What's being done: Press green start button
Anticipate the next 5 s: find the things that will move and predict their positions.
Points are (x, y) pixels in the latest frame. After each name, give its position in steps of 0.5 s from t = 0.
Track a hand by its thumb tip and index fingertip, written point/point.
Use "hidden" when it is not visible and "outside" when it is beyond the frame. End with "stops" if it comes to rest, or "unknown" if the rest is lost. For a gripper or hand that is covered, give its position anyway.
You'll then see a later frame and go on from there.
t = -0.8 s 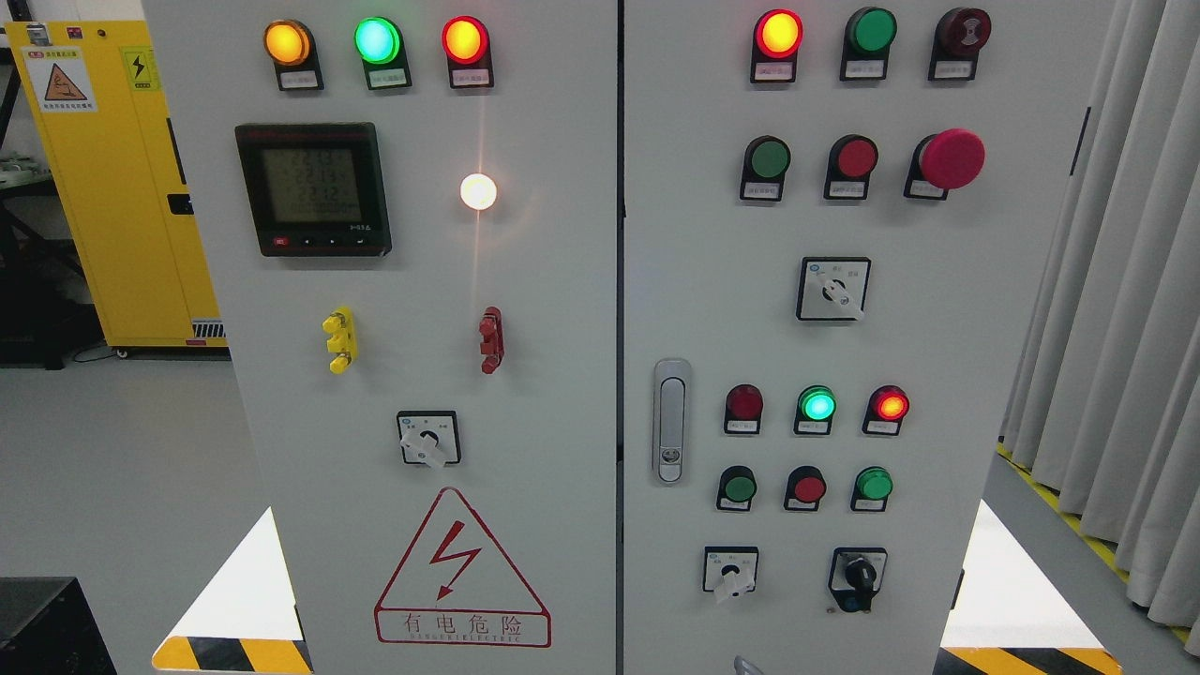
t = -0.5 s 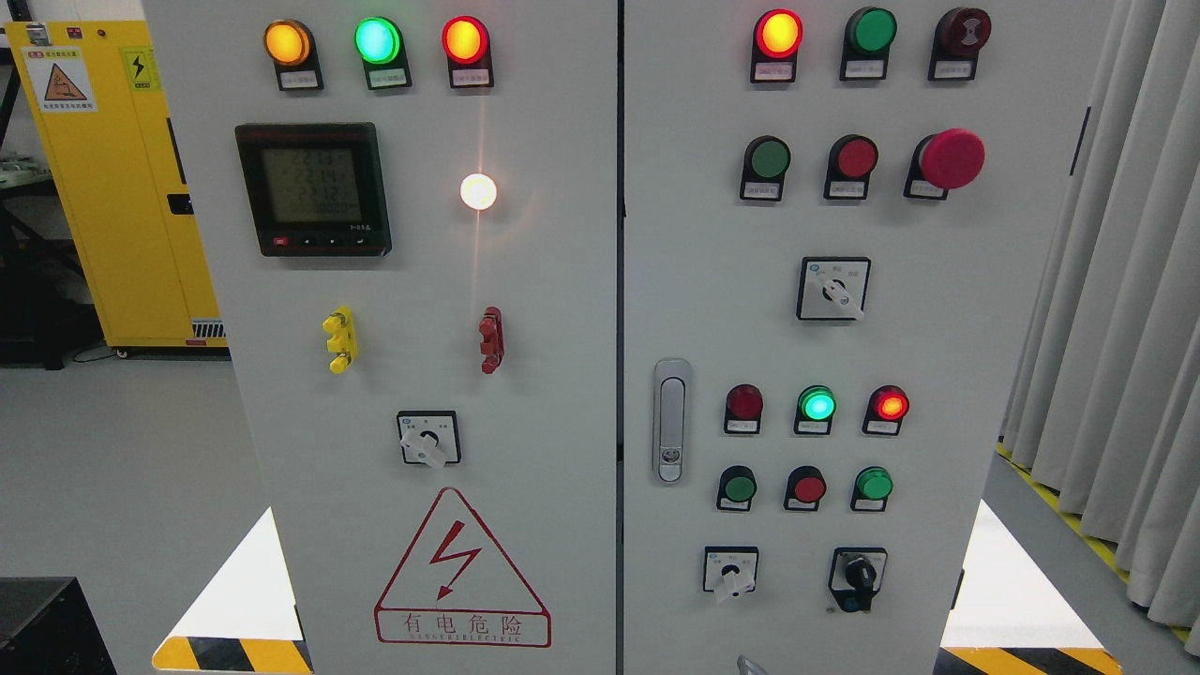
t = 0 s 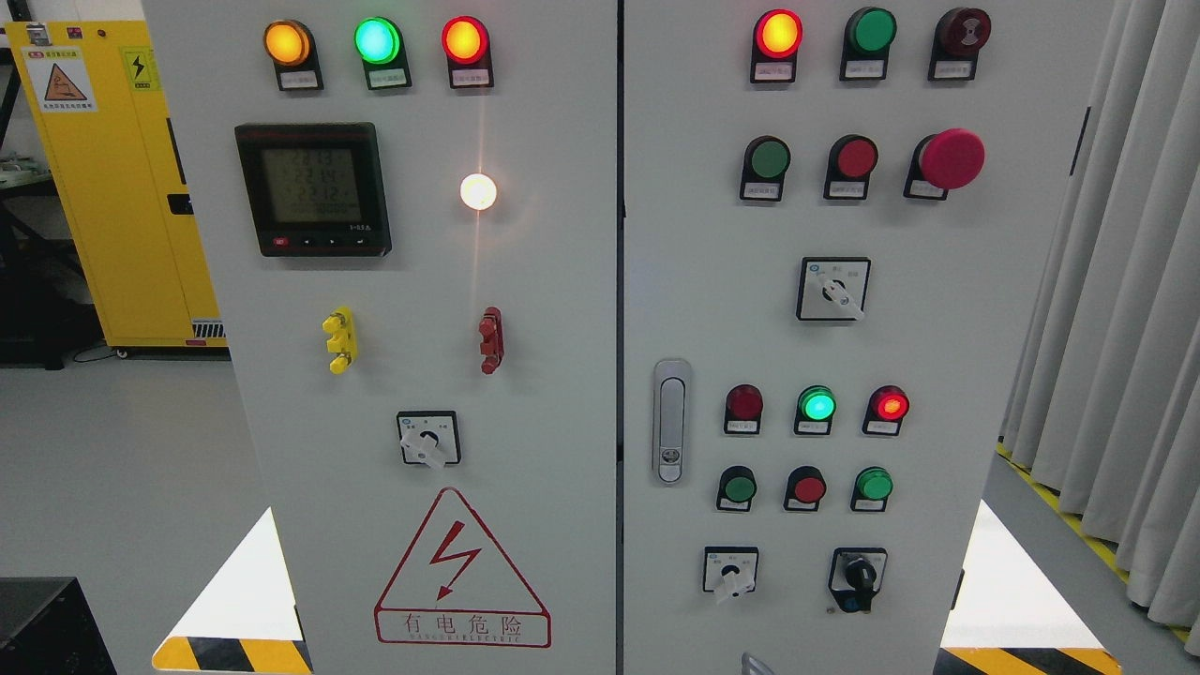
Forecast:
robot hand: (731, 673)/(744, 656) (725, 673)/(733, 659) (722, 673)/(724, 636) (743, 656)/(744, 570) (748, 619)/(746, 526) (747, 586)/(742, 497) (744, 581)/(740, 497) (741, 576)/(738, 495) stops

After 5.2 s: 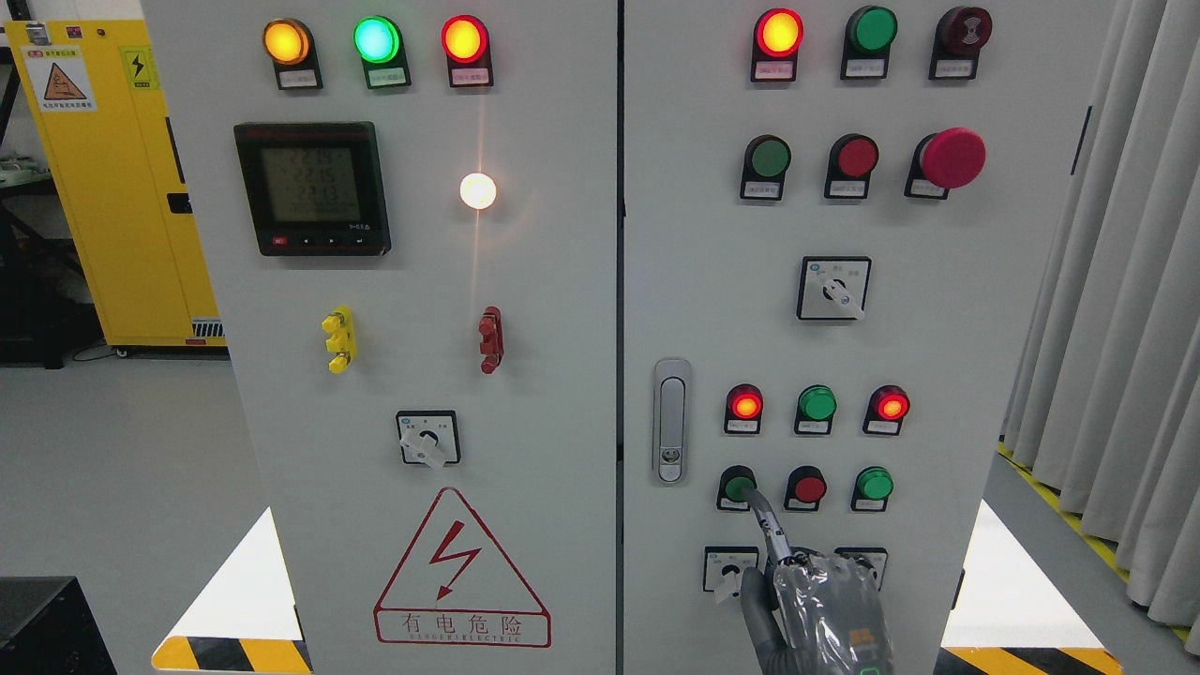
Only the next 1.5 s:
robot hand: (750, 570)/(744, 487) (739, 583)/(724, 501) (733, 599)/(747, 512) (730, 611)/(756, 512)

